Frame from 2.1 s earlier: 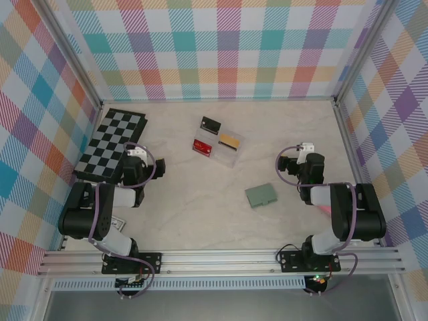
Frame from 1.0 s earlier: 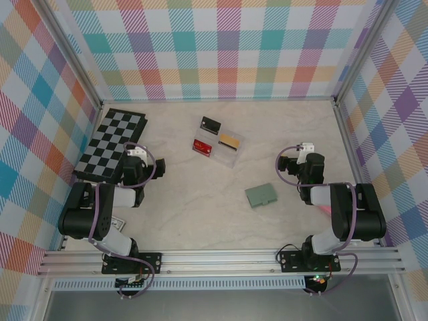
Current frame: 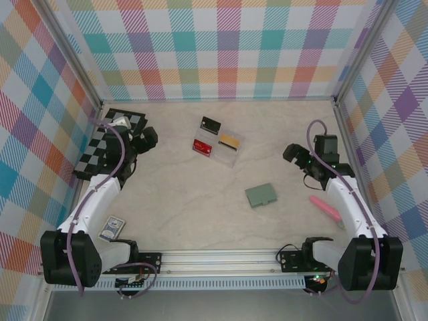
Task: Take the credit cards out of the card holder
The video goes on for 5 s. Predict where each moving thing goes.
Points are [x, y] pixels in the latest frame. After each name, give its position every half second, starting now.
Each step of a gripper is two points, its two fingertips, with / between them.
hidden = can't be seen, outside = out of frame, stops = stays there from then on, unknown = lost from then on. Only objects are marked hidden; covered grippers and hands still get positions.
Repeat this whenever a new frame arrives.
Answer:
green card holder: [261, 195] [261, 195] [252, 194] [226, 189] [224, 188] [222, 189] [215, 190] [216, 190] [214, 190] [209, 190] [189, 188]
robot's left gripper: [129, 141]/[151, 132] [140, 149]/[160, 140] [145, 154]/[165, 145] [173, 168]/[191, 160] [199, 184]/[213, 179] [202, 185]/[212, 181] [198, 190]/[208, 186] [198, 196]/[207, 188] [202, 195]/[210, 187] [205, 190]/[208, 187] [179, 182]/[184, 181]
robot's right gripper: [288, 153]/[308, 165] [262, 183]/[281, 194] [252, 189]/[269, 195] [223, 186]/[240, 188] [229, 184]/[245, 188] [224, 187]/[234, 190] [222, 188]/[234, 190] [218, 182]/[228, 184] [218, 186]/[227, 188] [217, 187]/[226, 190] [225, 169]/[242, 173]

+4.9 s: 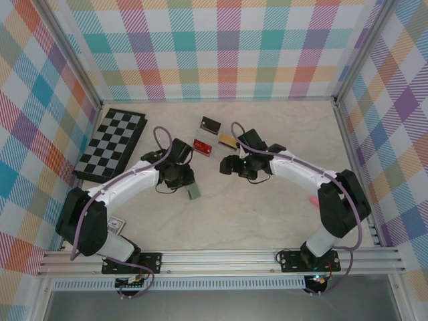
green card holder: [192, 188] [175, 191] [188, 195] [189, 195] [191, 195] [203, 197] stops
robot's left gripper: [186, 182]/[191, 181] [175, 184]/[179, 184] [193, 186]/[205, 188] [178, 184]/[195, 181] [179, 194]/[188, 191] [192, 203]/[199, 198] [188, 197]/[193, 192] [183, 198]/[188, 193] [185, 197]/[190, 192] [187, 197]/[192, 191] [192, 196]/[196, 191]
robot's right gripper: [223, 171]/[238, 174] [238, 174]/[255, 179] [243, 175]/[260, 181] [230, 180]/[245, 185] [221, 180]/[236, 184] [211, 185]/[225, 188] [202, 193]/[212, 192] [200, 197]/[210, 193] [202, 196]/[211, 192] stops

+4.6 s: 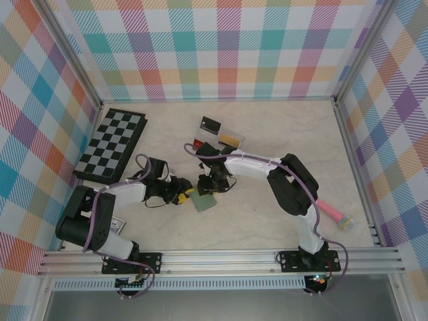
robot's left gripper: [188, 196]/[193, 190] [193, 195]/[196, 190] [196, 191]/[197, 189] stops
robot's right gripper: [203, 195]/[211, 193] [203, 193]/[211, 194] [204, 192]/[215, 192] [206, 191]/[216, 190] [210, 188]/[216, 188] [215, 187]/[220, 187] [203, 193]/[211, 191] [205, 190]/[211, 189] [208, 189]/[208, 189] [212, 188]/[212, 188] [229, 188]/[229, 188]

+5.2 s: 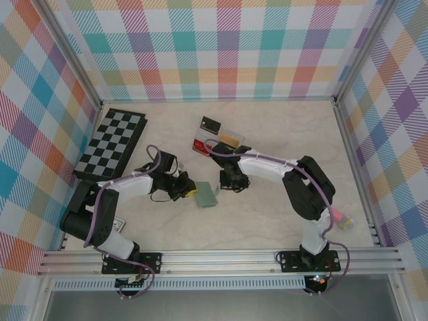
green card holder: [205, 194] [203, 195] [201, 195] [201, 195] [207, 194] [211, 192] [216, 191] [218, 190] [220, 190] stops
robot's left gripper: [196, 191]/[196, 190] [190, 191]/[198, 186] [171, 192]/[188, 181] [166, 193]/[185, 181] [167, 194]/[186, 181] [174, 194]/[192, 182] [178, 193]/[196, 182] [197, 189]/[209, 183] [214, 189]/[220, 185] [231, 189]/[231, 189] [231, 190]/[231, 190]
robot's right gripper: [232, 188]/[232, 188] [211, 187]/[224, 187] [208, 188]/[218, 187] [214, 189]/[221, 189] [219, 188]/[219, 188] [228, 180]/[228, 180] [223, 180]/[223, 180] [248, 187]/[249, 187] [244, 186]/[251, 186] [239, 178]/[246, 179] [236, 181]/[236, 181]

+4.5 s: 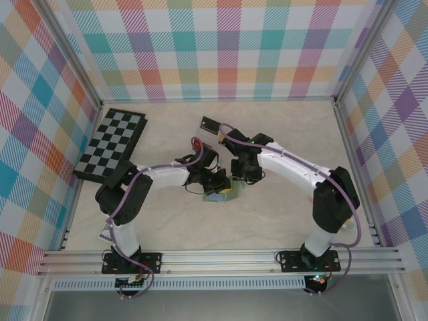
robot's left gripper: [231, 189]/[231, 189] [231, 190]/[231, 190] [215, 186]/[221, 183] [206, 192]/[215, 187] [206, 192]/[212, 189] [208, 191]/[213, 188] [206, 188]/[212, 185] [208, 191]/[213, 189] [213, 192]/[216, 190] [218, 189]/[221, 187] [217, 189]/[217, 189]
robot's right gripper: [239, 178]/[246, 179] [236, 181]/[236, 181] [237, 188]/[237, 188] [237, 190]/[238, 190] [236, 191]/[237, 191] [236, 191]/[236, 191] [236, 191]/[236, 191] [236, 191]/[236, 191] [236, 191]/[236, 191] [236, 191]/[237, 191] [233, 187]/[234, 187]

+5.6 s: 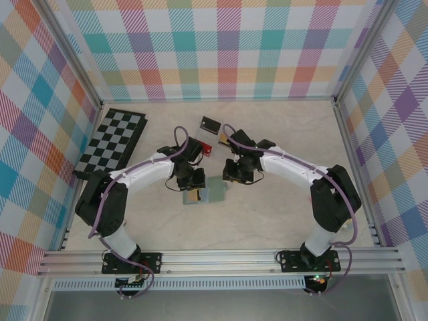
orange card with black stripe: [194, 191] [194, 191] [194, 191] [194, 191] [194, 191] [194, 191] [195, 191] [199, 191] [205, 180] [208, 161] [208, 150]
robot's left gripper: [200, 188]/[202, 187] [210, 187]/[218, 184] [204, 185]/[213, 182] [189, 189]/[193, 185] [188, 189]/[191, 187] [187, 190]/[190, 189] [187, 191]/[191, 188] [187, 190]/[191, 188] [185, 186]/[193, 182] [191, 169]/[201, 159] [204, 149]/[206, 146]
robot's right gripper: [226, 179]/[231, 180] [229, 178]/[235, 180] [227, 178]/[232, 179] [206, 185]/[211, 186] [200, 185]/[204, 186] [198, 187]/[202, 188] [199, 188]/[201, 188] [204, 188]/[205, 188] [210, 179]/[210, 179] [215, 157]/[215, 157] [213, 149]/[213, 149]

